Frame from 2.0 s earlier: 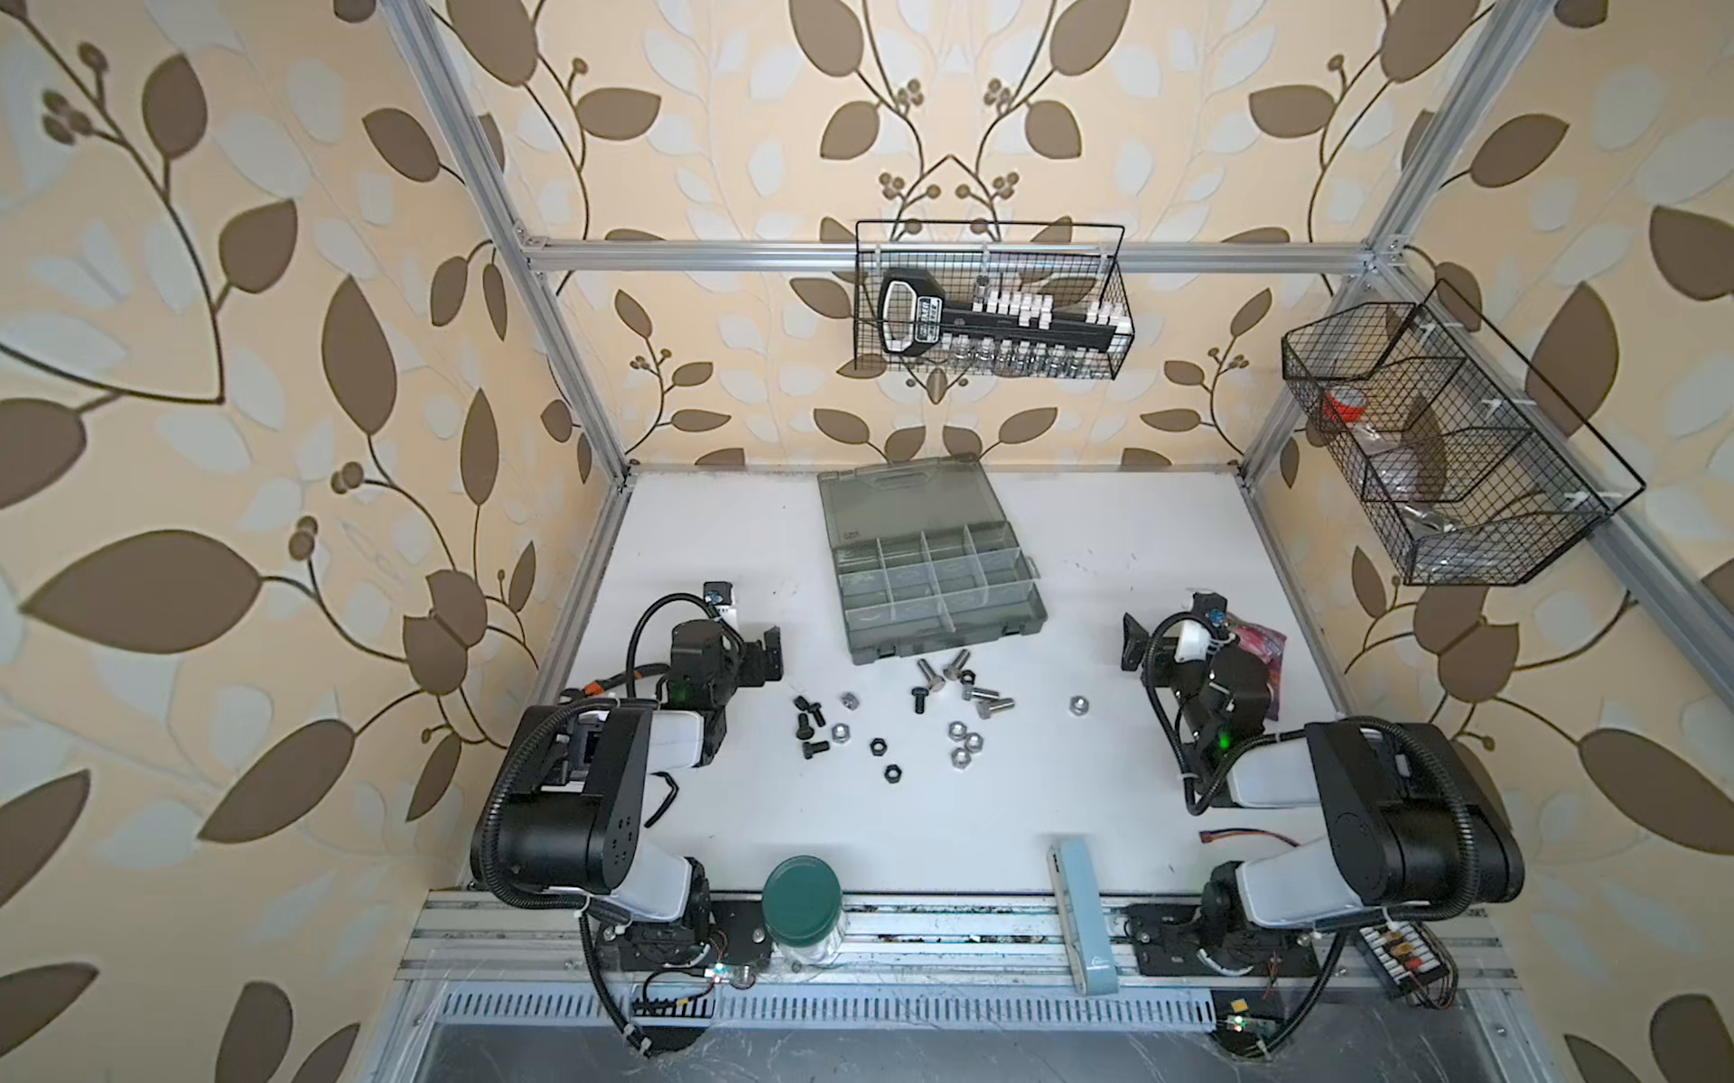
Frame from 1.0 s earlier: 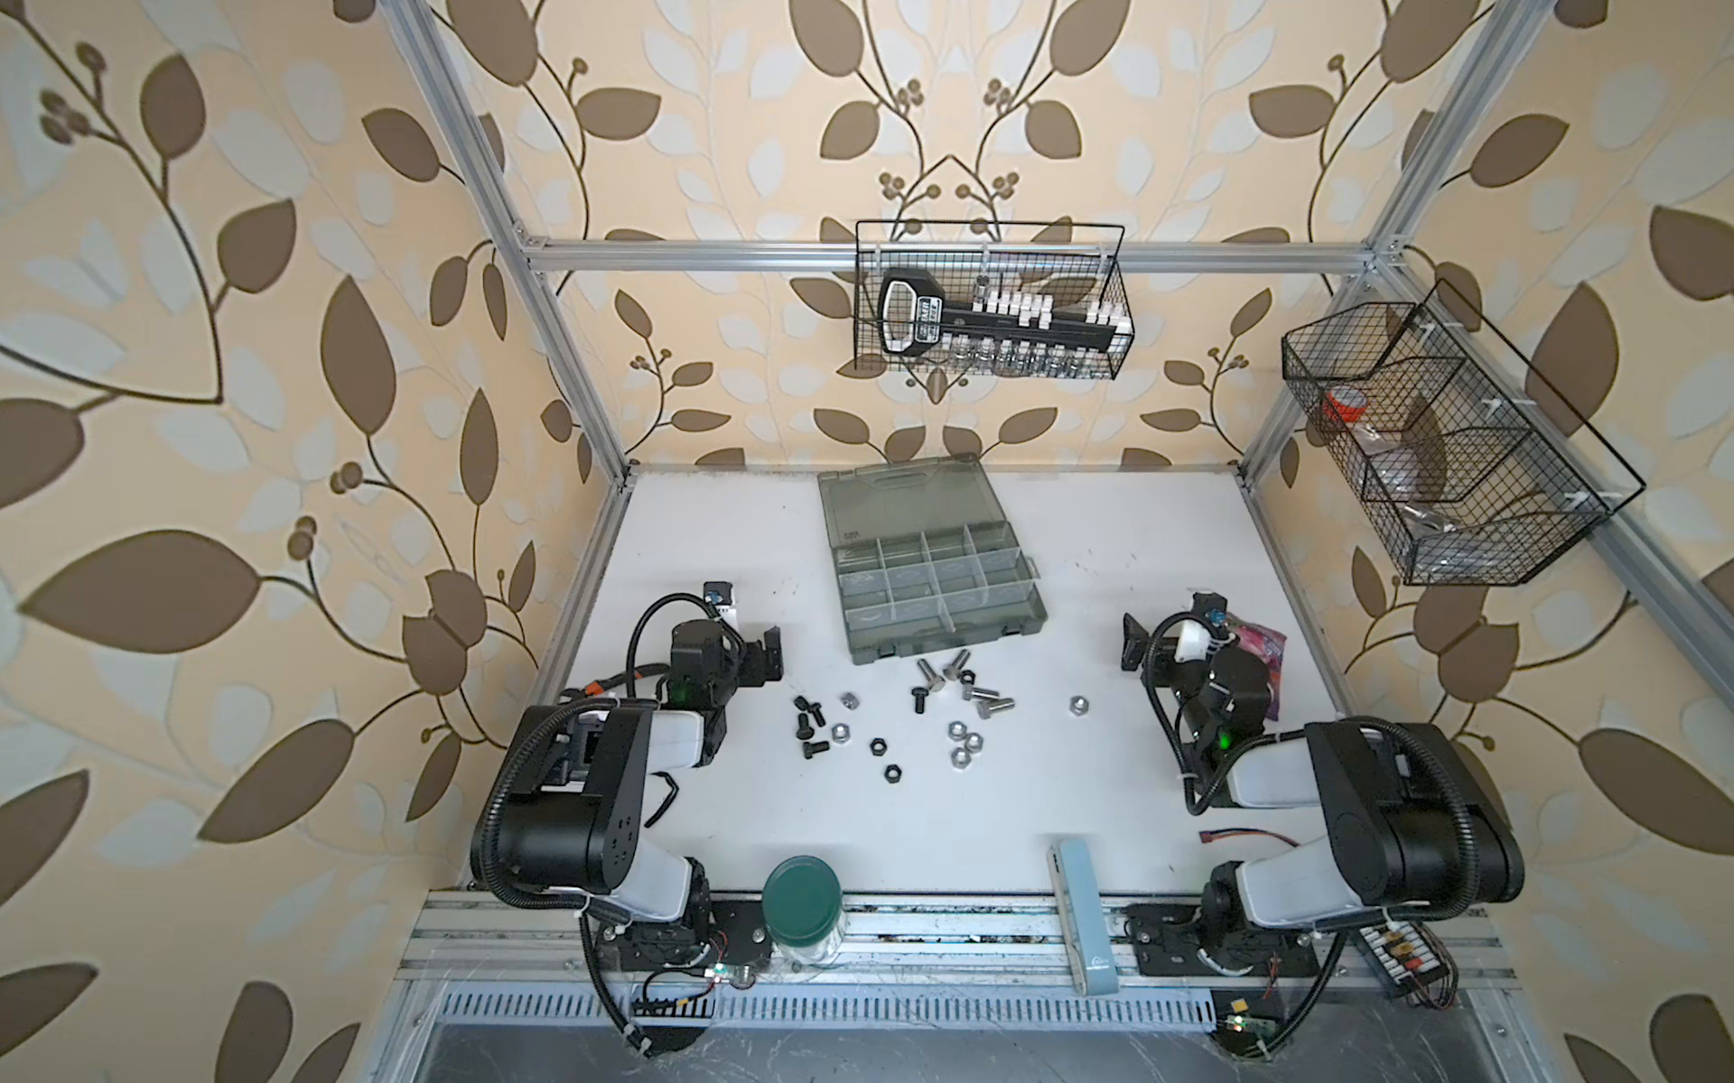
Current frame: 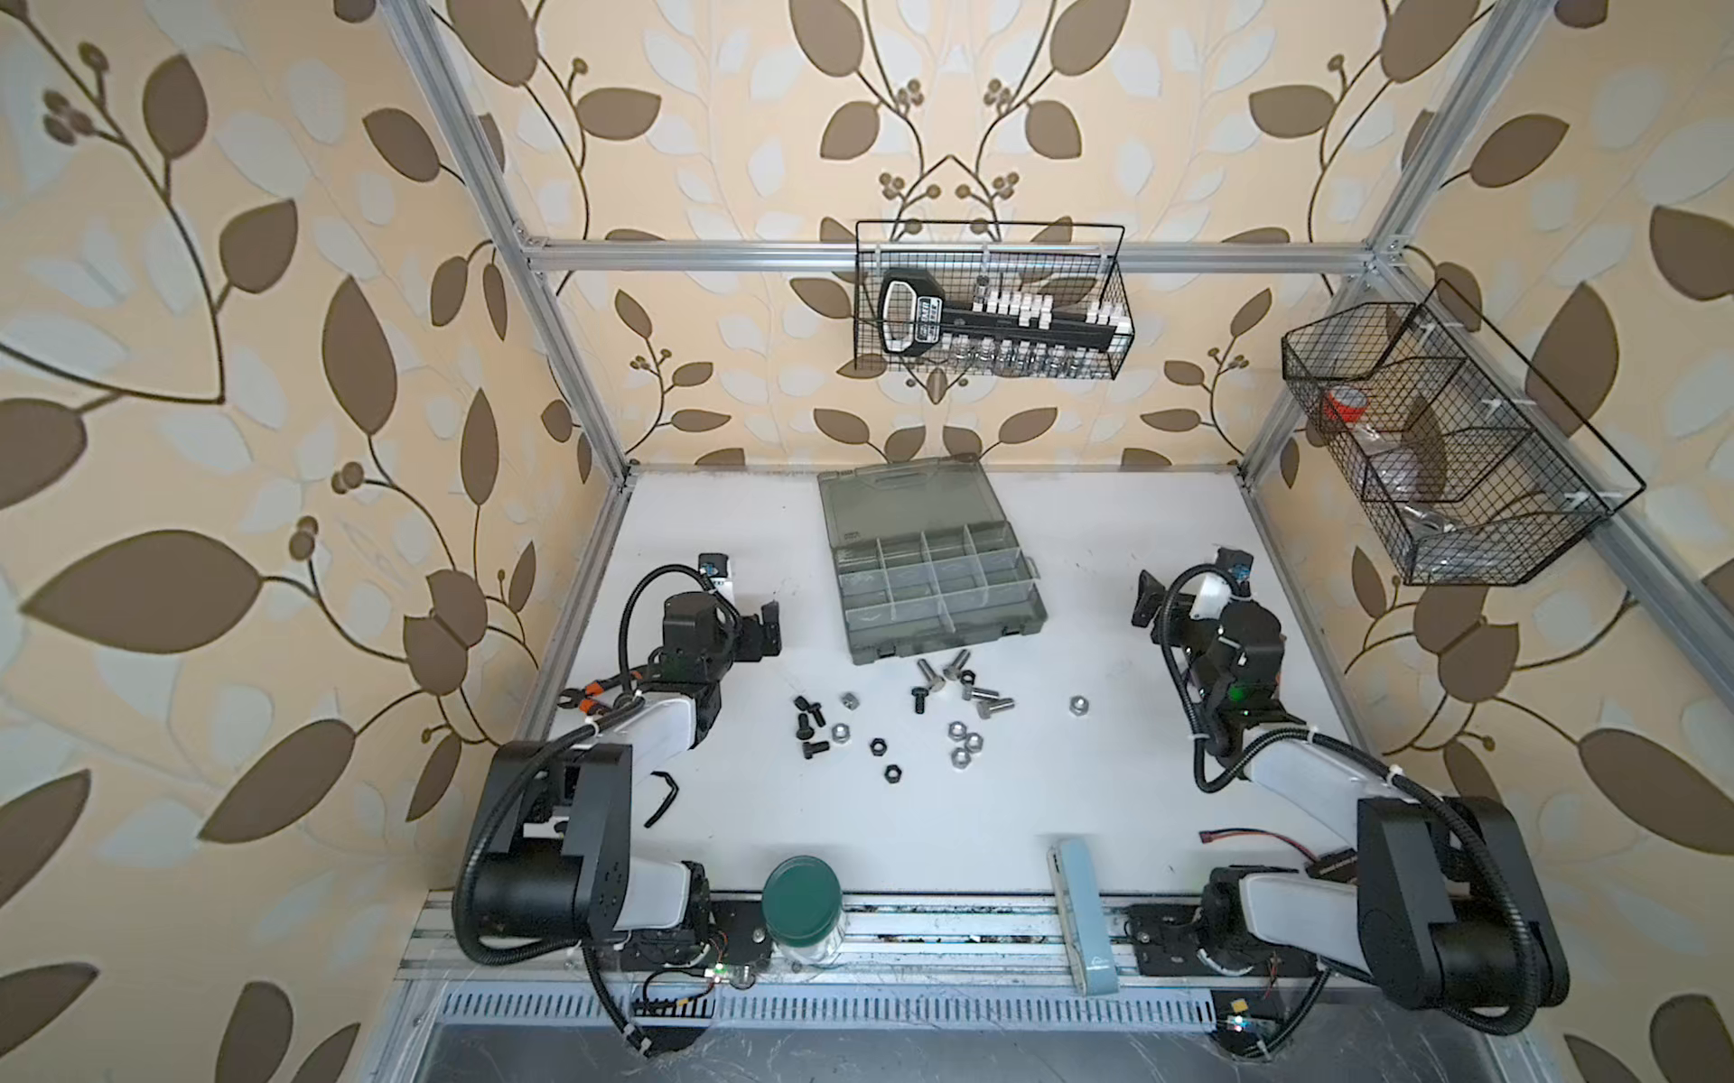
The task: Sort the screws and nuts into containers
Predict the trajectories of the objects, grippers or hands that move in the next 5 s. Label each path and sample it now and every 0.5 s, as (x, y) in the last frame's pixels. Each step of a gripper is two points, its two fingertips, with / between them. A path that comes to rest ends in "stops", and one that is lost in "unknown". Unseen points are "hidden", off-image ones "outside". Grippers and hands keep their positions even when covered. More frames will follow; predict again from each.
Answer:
robot's right gripper: (1144, 574)/(1212, 584) (1117, 612)/(1181, 633) (1069, 685)/(1113, 695) (1063, 701)/(1099, 709) (1065, 704)/(1093, 709) (1069, 705)/(1093, 709) (1072, 705)/(1091, 708) (1070, 709)/(1086, 710) (1055, 668)/(1070, 669) (1022, 595)/(1037, 595) (996, 562)/(1010, 561)

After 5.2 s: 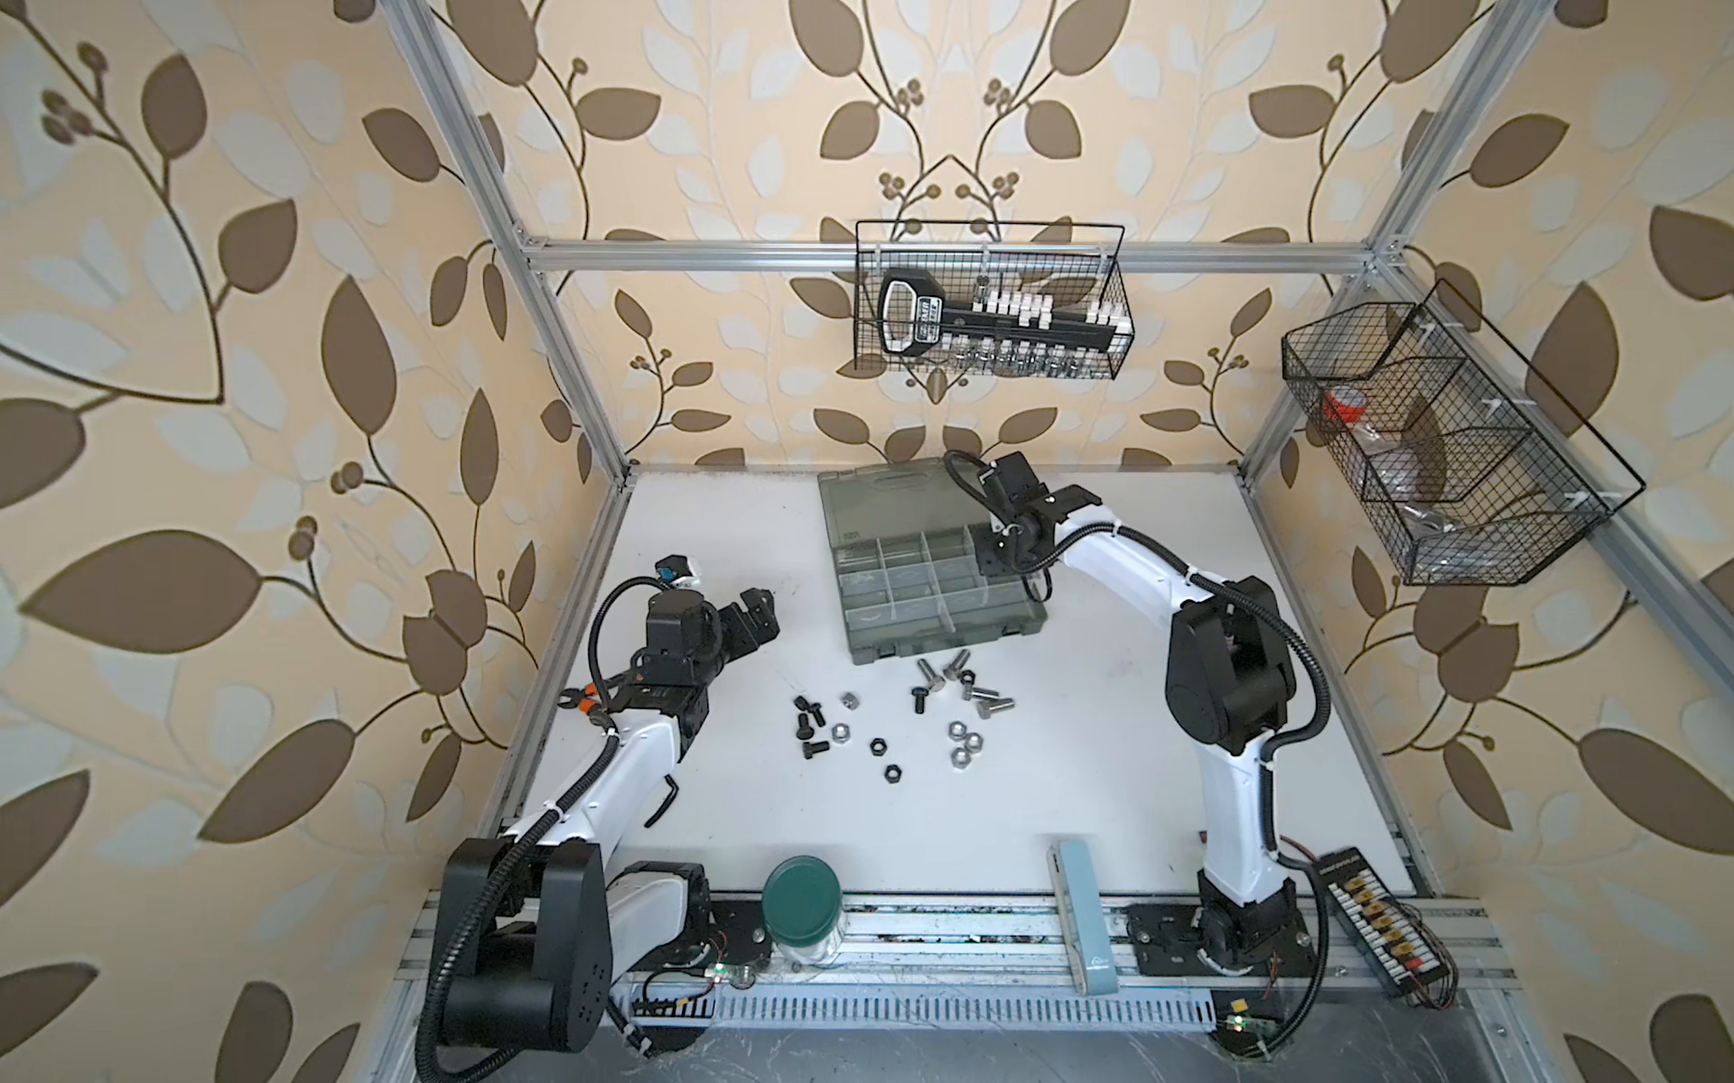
robot's right gripper: (991, 561)/(1005, 560) (998, 575)/(1012, 574) (996, 571)/(1020, 568) (1005, 617)/(1030, 613) (980, 717)/(1002, 711) (970, 741)/(993, 735) stops

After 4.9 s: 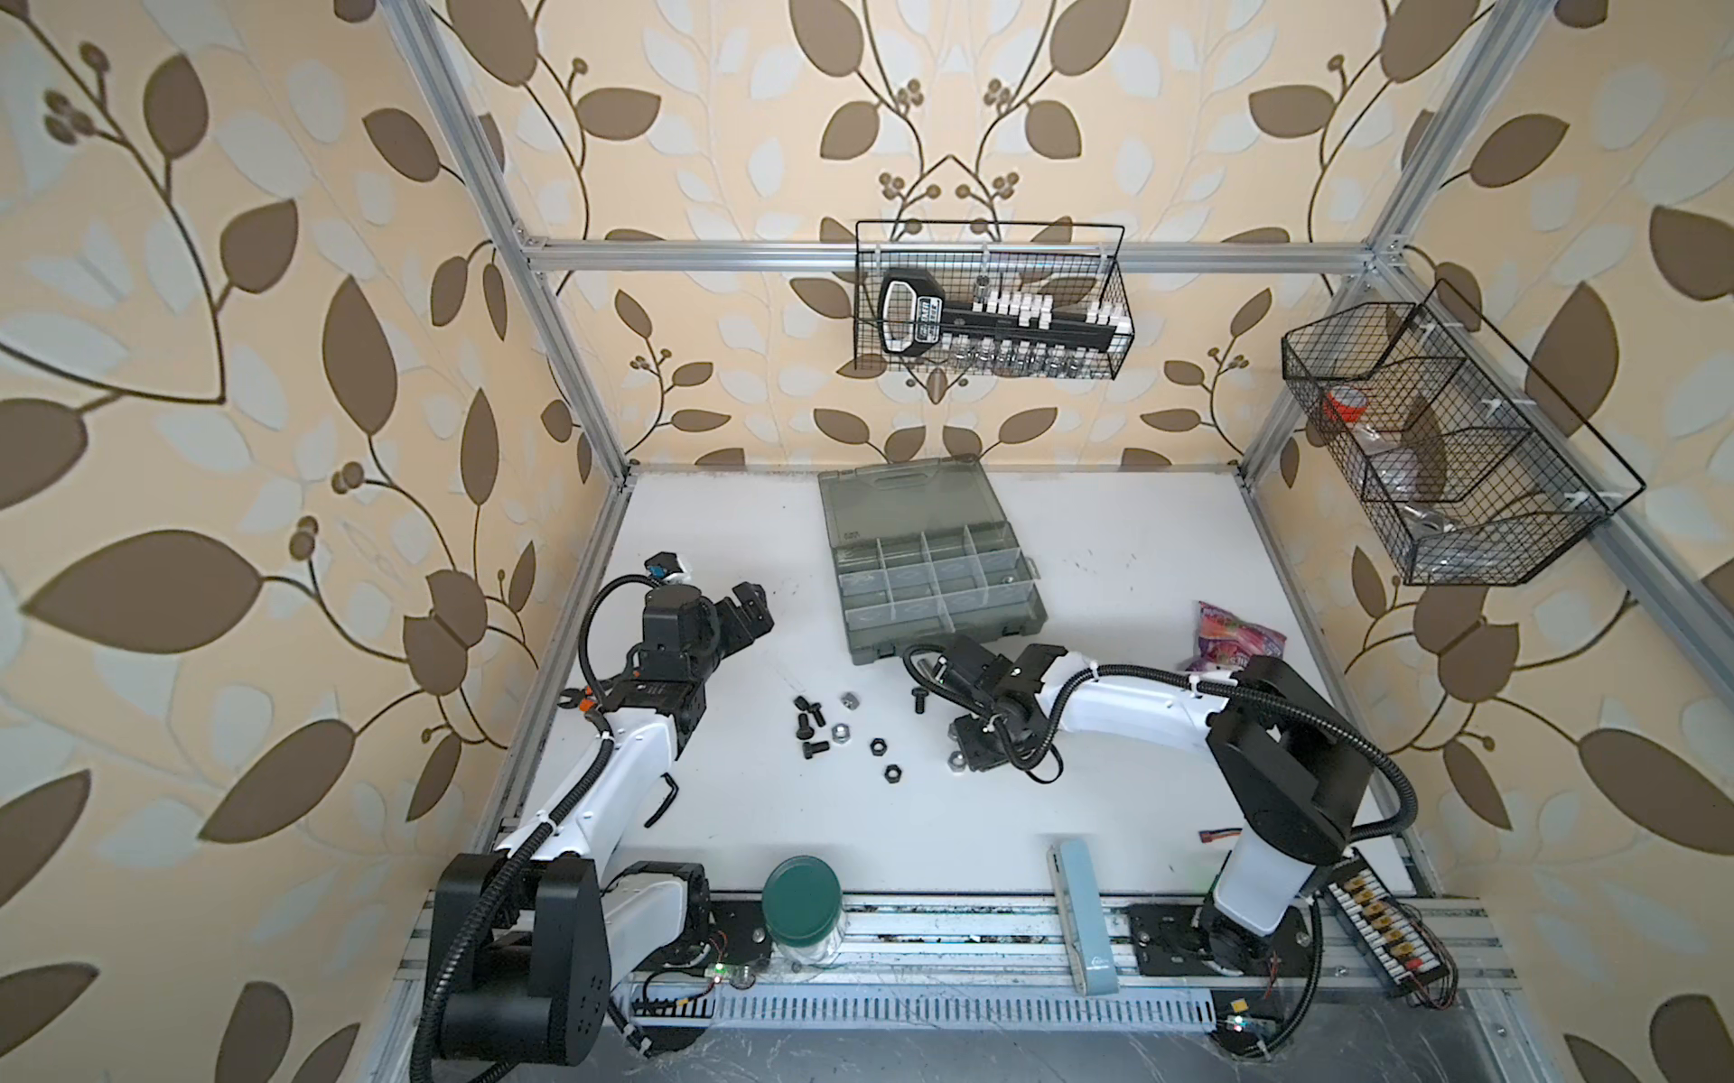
robot's right gripper: (979, 756)/(994, 750) (982, 653)/(998, 650) (1006, 552)/(1021, 551) (998, 565)/(1012, 564) (991, 573)/(1014, 570) (995, 564)/(1019, 561) (961, 694)/(989, 684) (951, 754)/(981, 741) (949, 776)/(975, 763) stops

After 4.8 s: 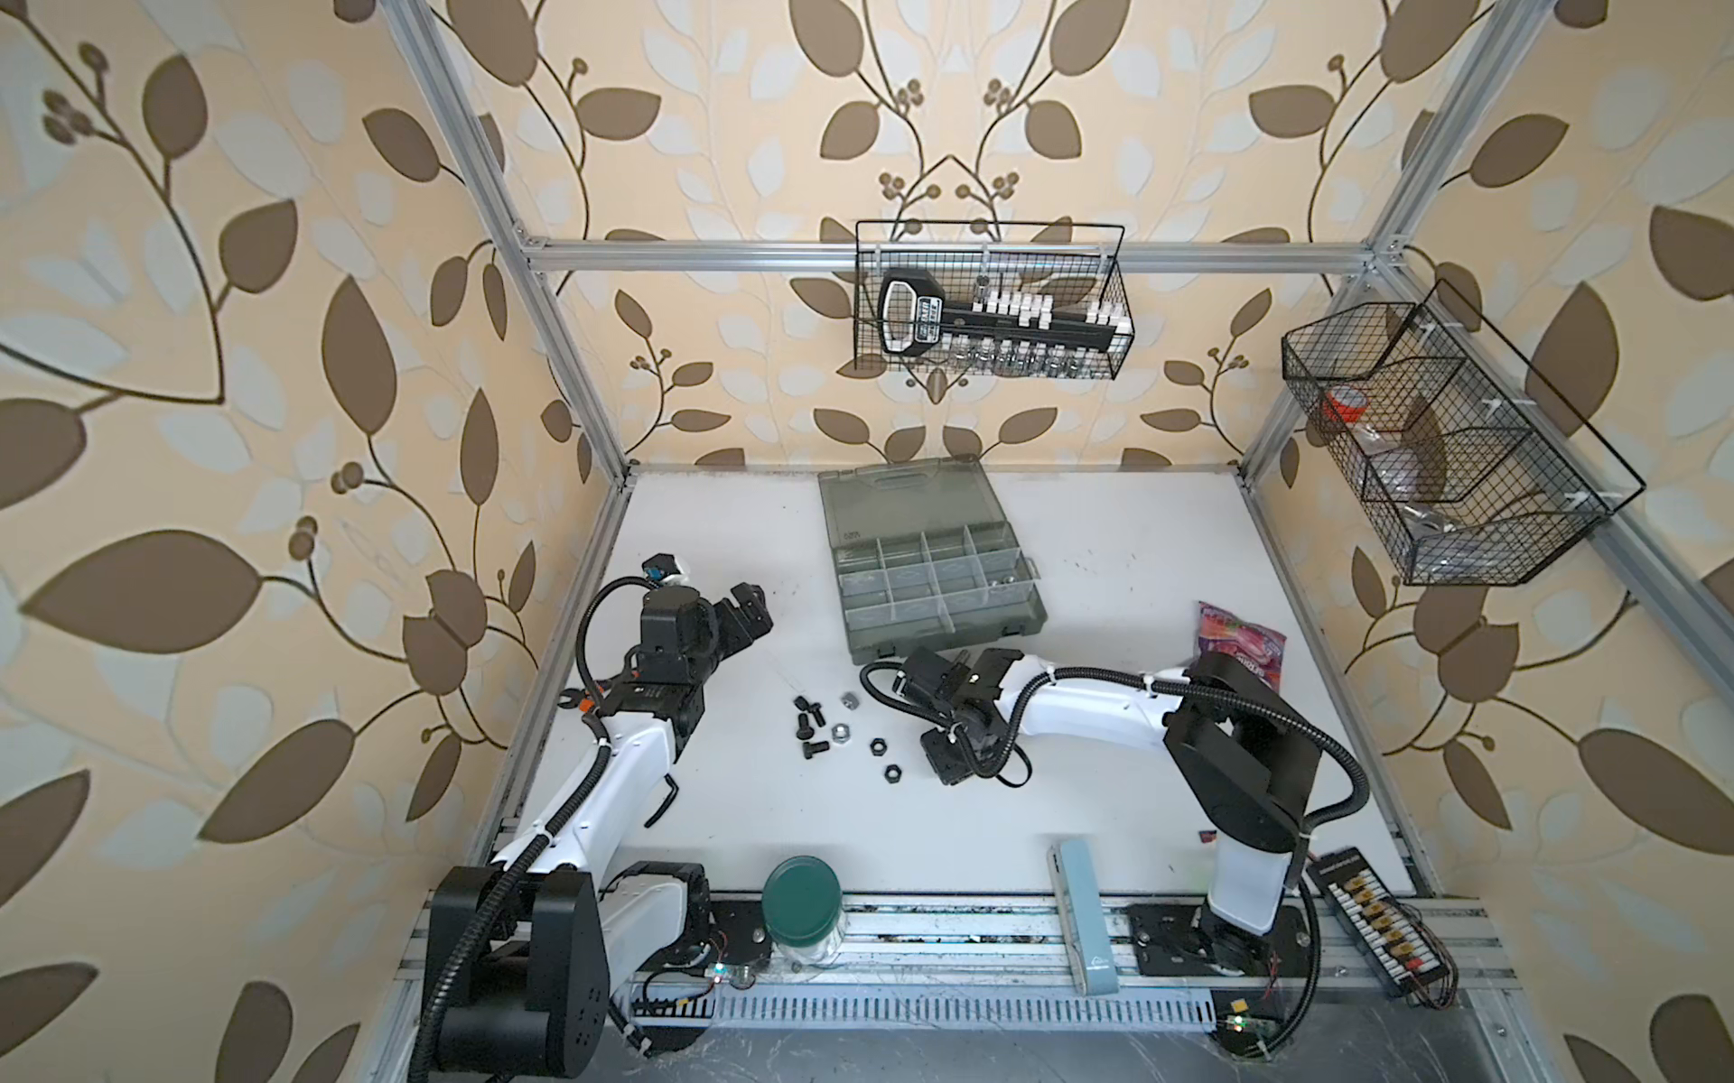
robot's right gripper: (947, 771)/(969, 760) (951, 769)/(965, 761) (943, 751)/(957, 743) (985, 659)/(1000, 654) (1011, 558)/(1026, 556) (1001, 562)/(1015, 560) (993, 571)/(1014, 568) (989, 553)/(1012, 549) (965, 600)/(989, 592) (944, 672)/(973, 658) (953, 717)/(984, 702)

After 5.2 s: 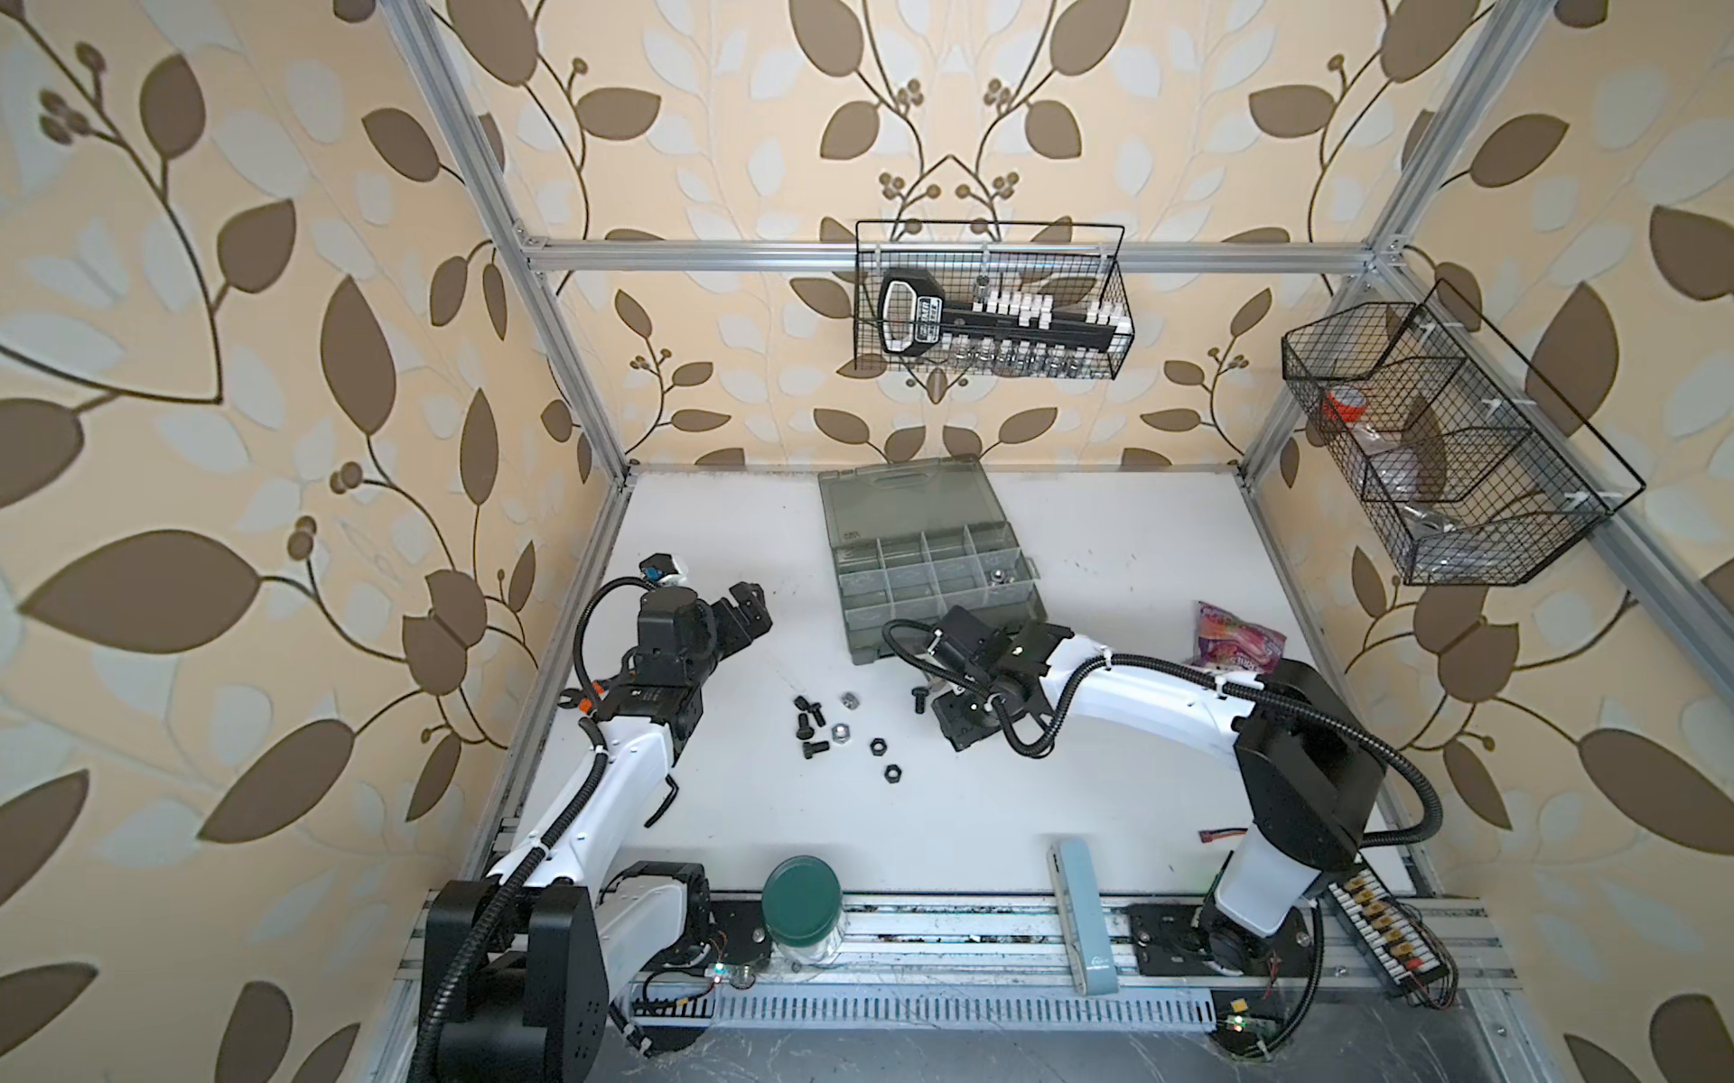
robot's right gripper: (945, 733)/(980, 715) (939, 753)/(976, 732) (947, 749)/(976, 732) (948, 740)/(969, 728) (952, 737)/(965, 729) (947, 710)/(960, 703) (985, 572)/(1000, 569) (1000, 557)/(1014, 555) (996, 568)/(1009, 566) stops

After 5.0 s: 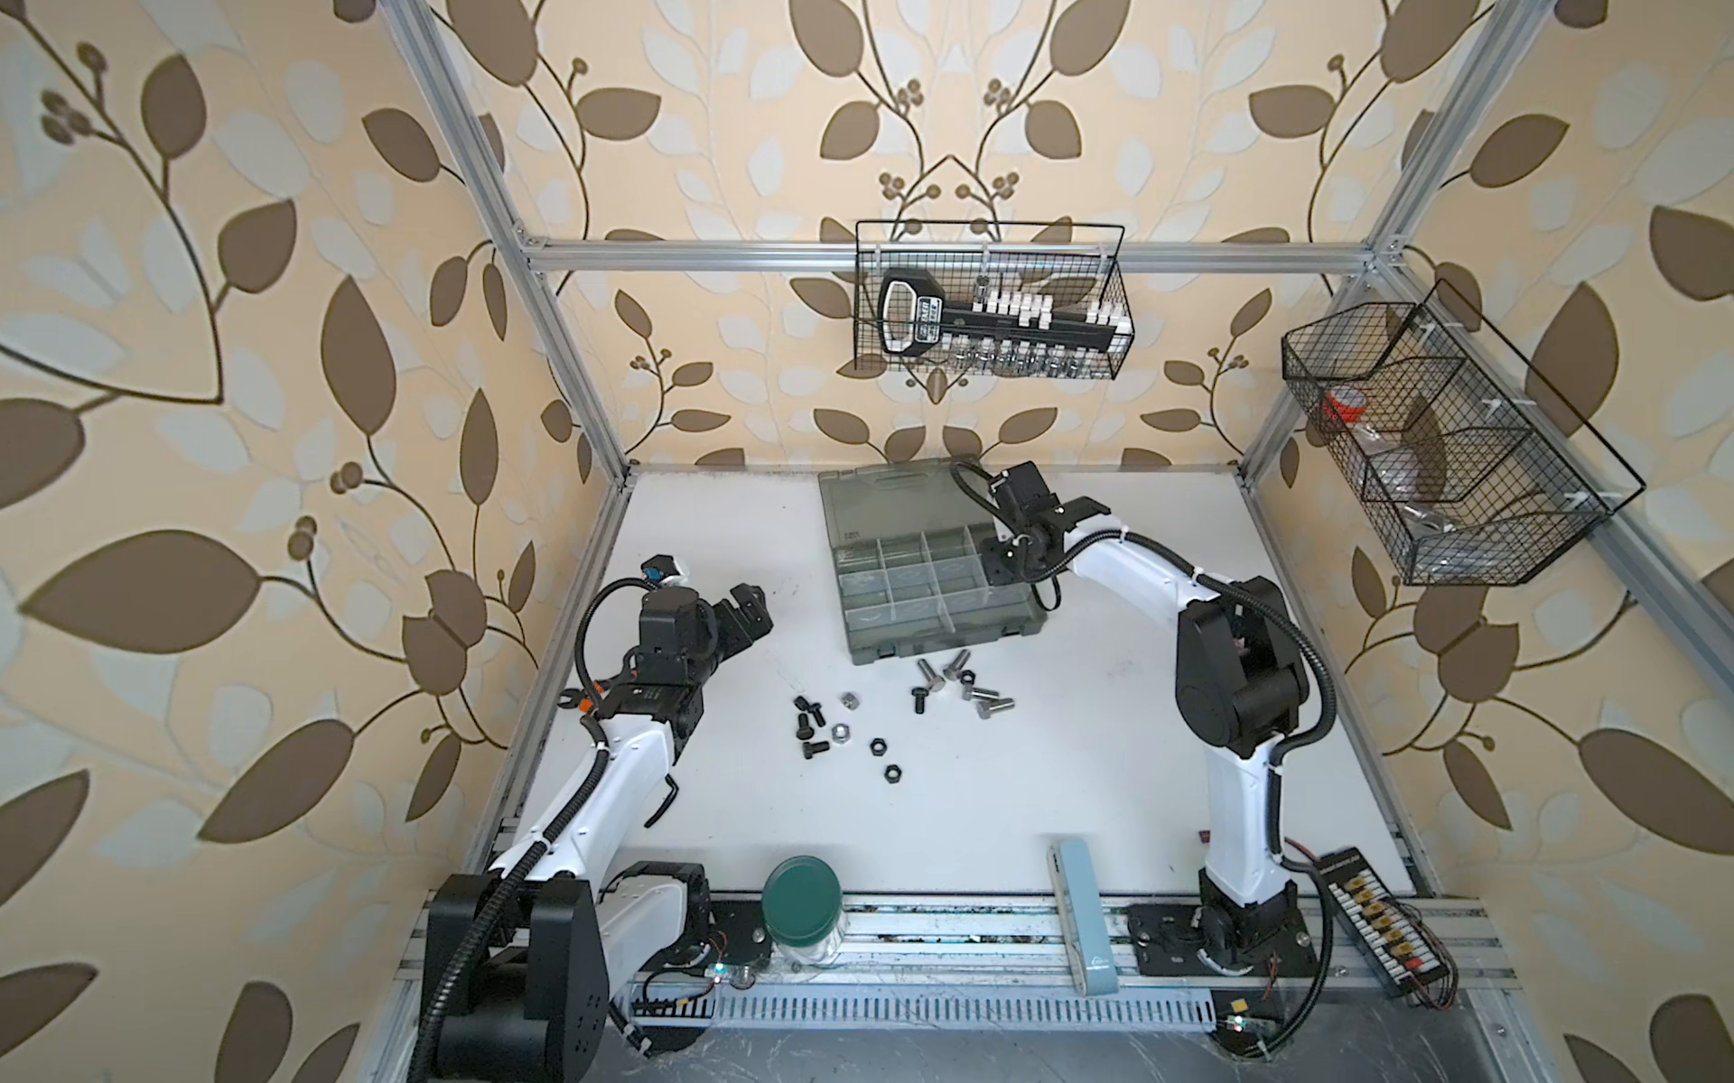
robot's right gripper: (990, 569)/(1012, 565) (924, 616)/(947, 606) (869, 696)/(891, 678) (858, 725)/(883, 704) (842, 708)/(866, 689) (844, 710)/(861, 696) (845, 705)/(851, 700) (878, 661)/(884, 658) (990, 575)/(997, 575) (999, 566)/(1006, 566) (995, 561)/(1007, 562)

